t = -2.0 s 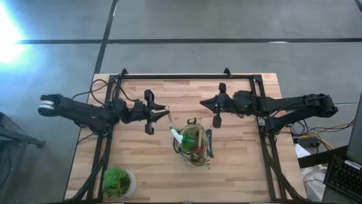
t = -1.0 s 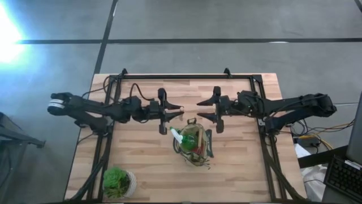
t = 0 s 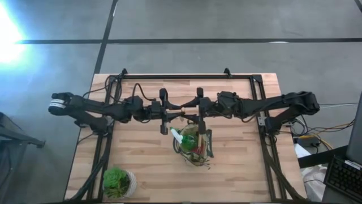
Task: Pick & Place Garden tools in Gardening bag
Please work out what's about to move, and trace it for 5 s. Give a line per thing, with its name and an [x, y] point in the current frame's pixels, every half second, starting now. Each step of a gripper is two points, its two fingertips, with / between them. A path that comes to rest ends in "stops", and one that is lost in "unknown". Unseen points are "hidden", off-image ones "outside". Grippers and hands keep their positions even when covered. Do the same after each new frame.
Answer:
wooden-handled garden trowel: [183, 114] [183, 114] [183, 114] [188, 114] [204, 116] [219, 121] [220, 129] [217, 133] [215, 135] [212, 137] [211, 140]
robot's left gripper: [184, 109]/[184, 112] [184, 108]/[184, 112] [184, 108]/[184, 112] [181, 97]/[185, 110] [177, 104]/[179, 117] [169, 109]/[171, 120] [163, 104]/[166, 114] [163, 104]/[165, 113] [163, 103]/[165, 112] [161, 98]/[165, 108] [160, 93]/[164, 103]
robot's right gripper: [181, 115]/[181, 107] [180, 114]/[180, 109] [180, 113]/[180, 111] [183, 111]/[183, 109] [198, 117]/[198, 115] [217, 118]/[217, 116] [220, 127]/[220, 125] [215, 128]/[215, 126] [213, 132]/[213, 130] [211, 136]/[211, 134] [211, 138]/[212, 136]

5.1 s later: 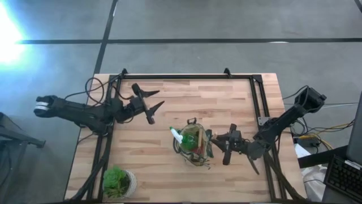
wooden-handled garden trowel: [211, 141] [207, 145] [205, 147] [206, 147] [207, 147] stops
robot's left gripper: [159, 92]/[164, 101] [160, 90]/[165, 99] [160, 90]/[165, 99] [160, 90]/[165, 99] [160, 90]/[165, 99] [160, 90]/[165, 99] [162, 93]/[166, 102] [162, 94]/[166, 103] [164, 106]/[165, 115] [158, 110]/[158, 110] [150, 112]/[150, 112]
robot's right gripper: [211, 139]/[211, 137] [207, 141]/[208, 140] [203, 146]/[204, 144] [204, 146]/[204, 144] [202, 149]/[204, 143] [202, 149]/[205, 143] [204, 147]/[206, 140] [213, 142]/[214, 137] [227, 133]/[227, 133] [237, 127]/[237, 127] [243, 129]/[243, 129]

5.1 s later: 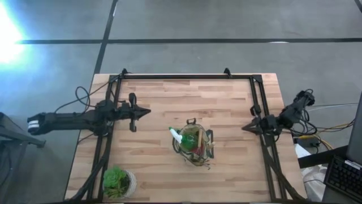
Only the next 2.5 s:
robot's right gripper: [242, 129]/[242, 129] [234, 132]/[234, 132] [230, 116]/[230, 116] [233, 106]/[233, 106] stops

